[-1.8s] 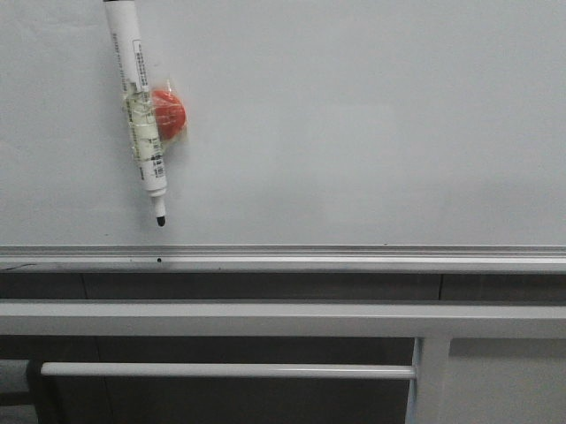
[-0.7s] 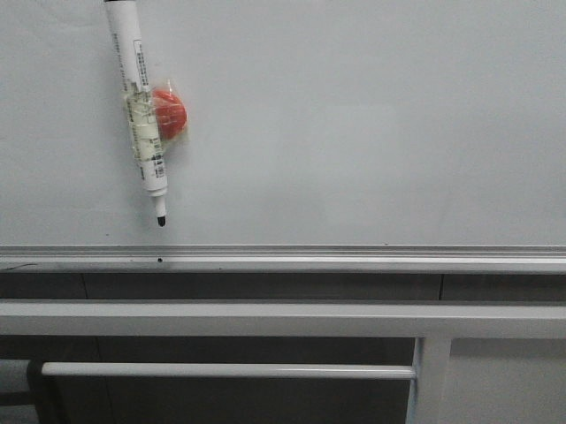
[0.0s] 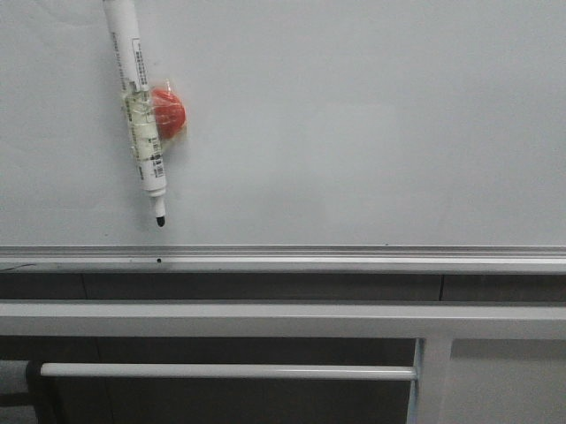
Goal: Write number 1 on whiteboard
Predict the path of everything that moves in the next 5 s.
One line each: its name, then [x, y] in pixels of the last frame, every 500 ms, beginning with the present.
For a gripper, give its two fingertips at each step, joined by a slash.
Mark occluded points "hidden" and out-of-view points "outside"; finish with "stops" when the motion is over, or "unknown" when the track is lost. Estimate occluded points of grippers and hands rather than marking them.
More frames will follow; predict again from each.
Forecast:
white marker with red magnet: [143, 105] [143, 105] [143, 105] [143, 105] [143, 105] [143, 105] [143, 105] [143, 105] [143, 105] [131, 117] [164, 170]
left gripper: outside outside outside outside outside outside [118, 215]/[55, 196] [174, 217]/[98, 204] [185, 173]/[108, 162] [152, 174]/[119, 171] [174, 242]/[146, 226]

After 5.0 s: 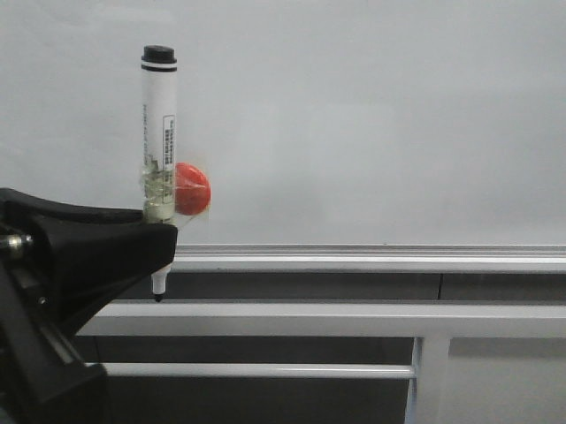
white marker with red magnet: [164, 170] [221, 187] [194, 194] [167, 201] [175, 185] [173, 184] [172, 182] [170, 181] [193, 136] [321, 74] [411, 25]
left gripper: [174, 242]/[146, 226] [218, 261]/[193, 237] [176, 263]/[156, 234] [134, 265]/[119, 231] [141, 241]/[129, 207] [140, 238]/[128, 204] [138, 241]/[117, 178] [137, 243]/[106, 153] [77, 166]/[32, 109] outside outside
right gripper: outside [562, 60]/[564, 51] [447, 93]/[451, 72] [332, 126]/[338, 93] [281, 208]/[317, 137] [159, 204]/[181, 181] [166, 190]/[187, 170] [174, 176]/[192, 159] [207, 123]/[226, 108] [363, 61]/[383, 49] outside

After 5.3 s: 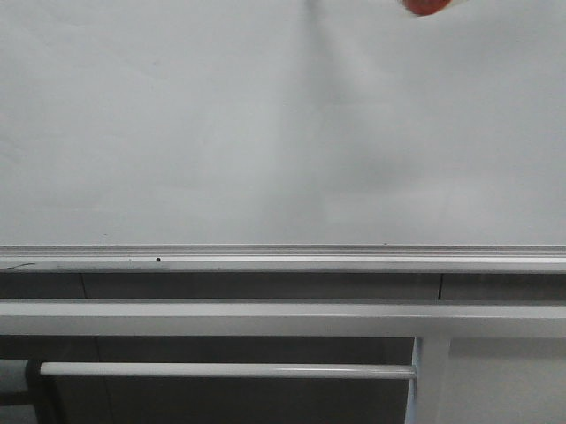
white marker with red magnet: [428, 3] [370, 130] [378, 157] [305, 168] [258, 153] [241, 138] [231, 126] [230, 125] [188, 92] [155, 86] [132, 121]
left gripper: outside outside outside [155, 212]/[119, 88] [165, 194]/[132, 80] [175, 200]/[148, 95] [182, 206]/[162, 117] [179, 187]/[166, 140] [158, 161]/[134, 124] [141, 161]/[110, 134] [131, 198]/[96, 183]
right gripper: outside [397, 125]/[420, 117] [414, 150]/[438, 140] [342, 152]/[364, 138] [286, 134]/[308, 122] [268, 115]/[289, 104] [261, 100]/[281, 91] [260, 99]/[280, 89] outside outside outside

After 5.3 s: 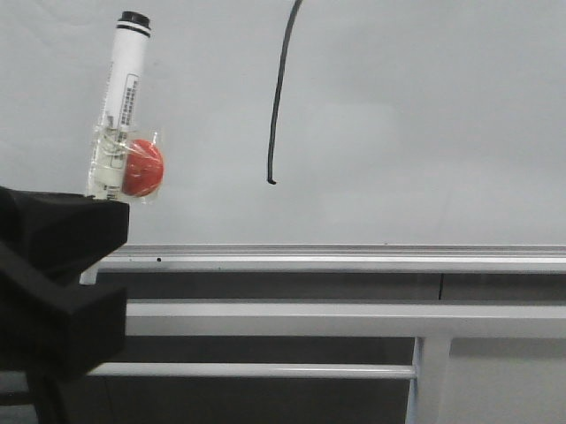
white marker with red magnet: [119, 142] [96, 112] [77, 89] [72, 81] [73, 79] [77, 78] [81, 77] stops
left gripper: [126, 221]/[88, 212] [131, 185]/[86, 174] [132, 158]/[81, 148] [128, 150]/[77, 141] [130, 148]/[79, 140] [131, 146]/[72, 128] [133, 143]/[65, 115] [120, 140]/[44, 102] [63, 117]/[13, 98] [43, 103]/[0, 89] [51, 89]/[3, 72]

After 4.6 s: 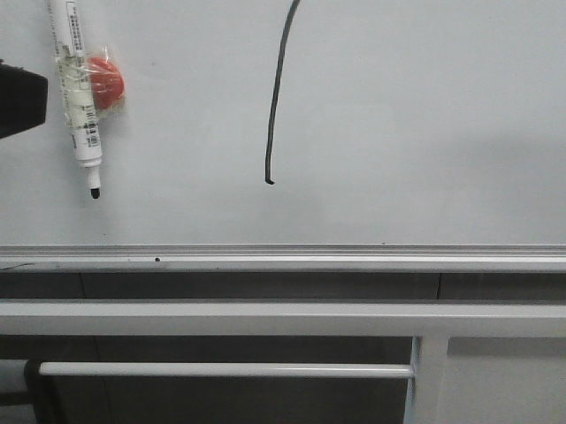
left gripper: [44, 101]/[0, 87] [52, 87]/[4, 69] [58, 57]/[7, 37] outside outside outside outside outside outside outside outside

